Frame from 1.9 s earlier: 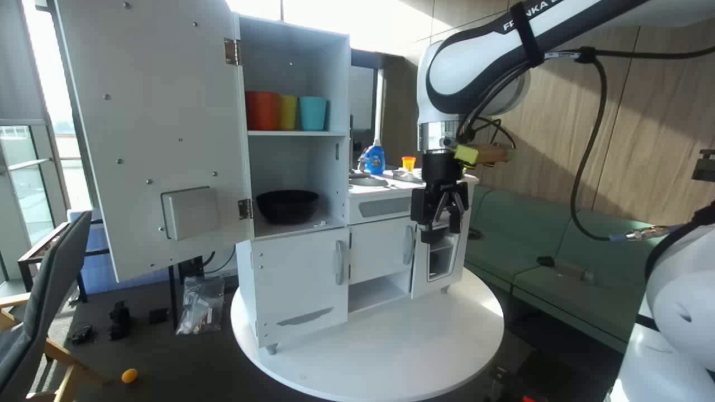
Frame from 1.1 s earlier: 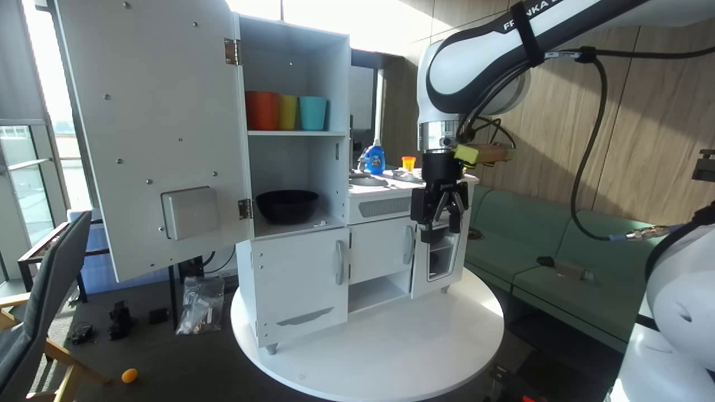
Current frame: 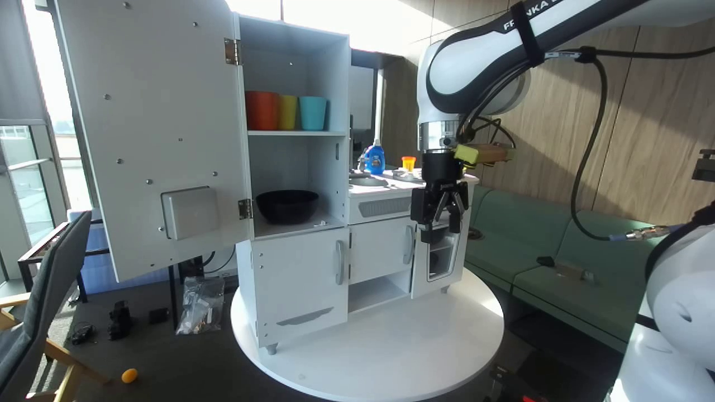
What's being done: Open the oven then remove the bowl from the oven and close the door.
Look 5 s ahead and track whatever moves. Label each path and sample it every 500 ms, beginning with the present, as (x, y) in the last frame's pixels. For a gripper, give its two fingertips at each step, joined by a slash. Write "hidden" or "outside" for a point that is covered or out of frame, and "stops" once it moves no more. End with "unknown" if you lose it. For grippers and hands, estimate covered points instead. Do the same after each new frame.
gripper: (454, 232)/(429, 242) (441, 264)/(416, 272) (439, 289)/(417, 293) (445, 276)/(417, 273) (450, 252)/(420, 244) (468, 258)/(439, 246) (478, 252)/(452, 236) (474, 248)/(450, 231) (477, 243)/(457, 225) (481, 238)/(465, 216) (464, 233)/(448, 211)

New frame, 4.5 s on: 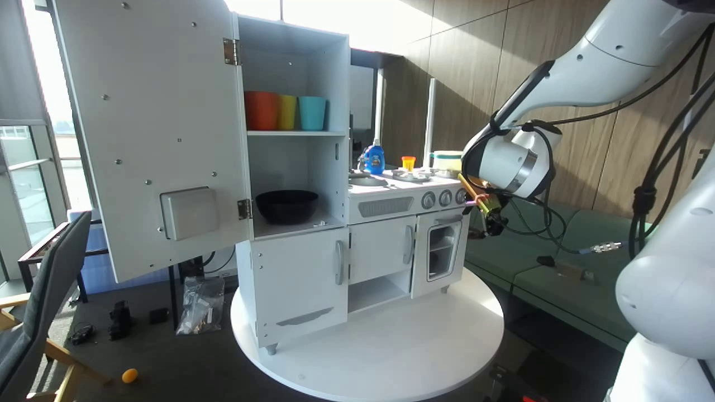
white oven door with window: (439, 254) (439, 254) (439, 254) (439, 254) (443, 255) (453, 259) (475, 262) (489, 260) (499, 258) stops
gripper: (481, 237)/(465, 215) (462, 233)/(447, 210) (461, 242)/(445, 220) (461, 241)/(446, 220) (461, 243)/(445, 223) (476, 241)/(456, 222) (498, 208)/(476, 191) (487, 188)/(465, 169) (475, 209)/(450, 193) (481, 228)/(455, 216) (484, 270)/(456, 262)

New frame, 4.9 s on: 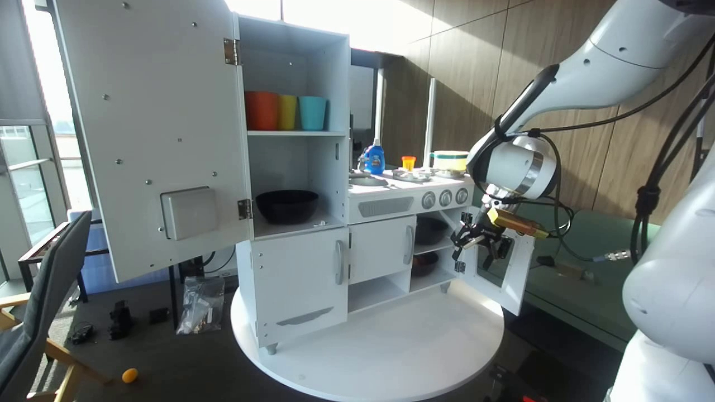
white oven door with window: (497, 258) (491, 259) (486, 260) (481, 261) (483, 261) (481, 261) (483, 261) (486, 261) (489, 260) (496, 258) (499, 257)
gripper: (484, 268)/(456, 259) (480, 277)/(451, 264) (468, 273)/(444, 256) (470, 276)/(445, 259) (481, 275)/(460, 254) (470, 254)/(453, 232) (467, 264)/(453, 241) (480, 258)/(467, 235) (484, 262)/(469, 239) (502, 260)/(482, 240) (510, 256)/(487, 236)

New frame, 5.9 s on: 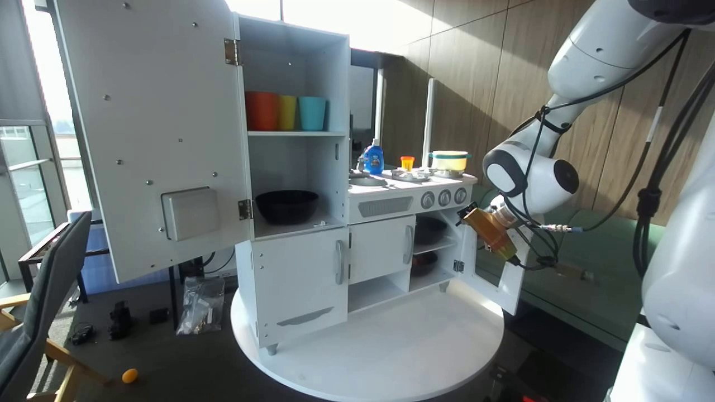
white oven door with window: (496, 258) (489, 260) (479, 261) (474, 261) (479, 261) (485, 260) (488, 260) (489, 260) (492, 259) stops
gripper: (479, 247)/(458, 226) (463, 251)/(444, 230) (445, 261)/(427, 240) (442, 263)/(427, 242) (456, 266)/(440, 245) (471, 267)/(454, 247) (475, 264)/(458, 245) (473, 260)/(456, 240) (465, 256)/(449, 236) (460, 249)/(449, 227) (448, 245)/(438, 222)

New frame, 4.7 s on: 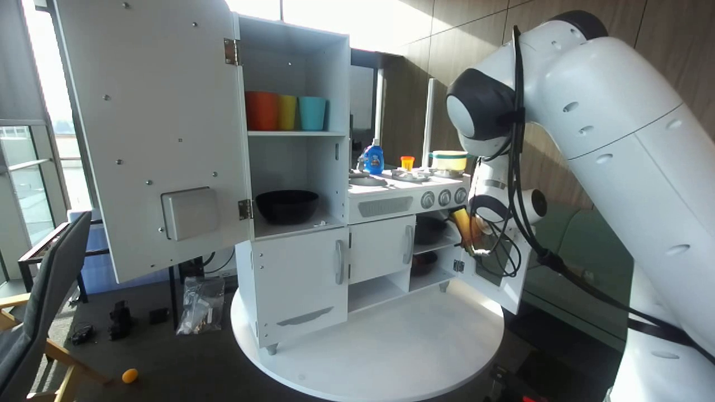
white oven door with window: (497, 258) (495, 258) (492, 259) (491, 259) (493, 259) (492, 259) (492, 259) (493, 259) (492, 259) (486, 260) (480, 261)
black bowl: (428, 231) (429, 229) (430, 227) (431, 226) (436, 225) (441, 223) (443, 235) (445, 246) (448, 264) (454, 291) (445, 311)
yellow toy: hidden hidden hidden (424, 230) (440, 233) (449, 231) (450, 245) (452, 259) (454, 277) (458, 303) (448, 324)
green toy: hidden hidden hidden hidden (450, 232) (458, 229) (459, 243) (461, 256) (464, 275) (469, 302) (461, 322)
gripper: (456, 245)/(446, 222) (443, 246)/(433, 224) (436, 241)/(432, 232) (442, 241)/(441, 240) (452, 237)/(452, 236) (466, 231)/(465, 230) (473, 234)/(472, 234) (472, 243)/(471, 243) (479, 257)/(477, 257) (483, 284)/(482, 284) (472, 302)/(471, 302)

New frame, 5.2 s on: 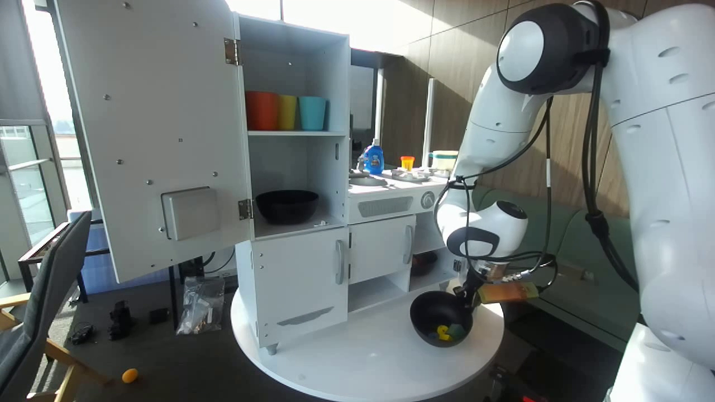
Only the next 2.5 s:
white oven door with window: (477, 261) (473, 261) (463, 260) (452, 258) (443, 256) (437, 253)
black bowl: (441, 318) (438, 332) (438, 335) stops
yellow toy: (444, 333) (441, 346) stops
green toy: (457, 331) (455, 344) (453, 346) stops
gripper: (469, 311)/(468, 311) (466, 323)/(464, 323) (470, 326)/(462, 327) (470, 295)/(447, 296) (466, 249)/(441, 244) (475, 239)/(451, 230)

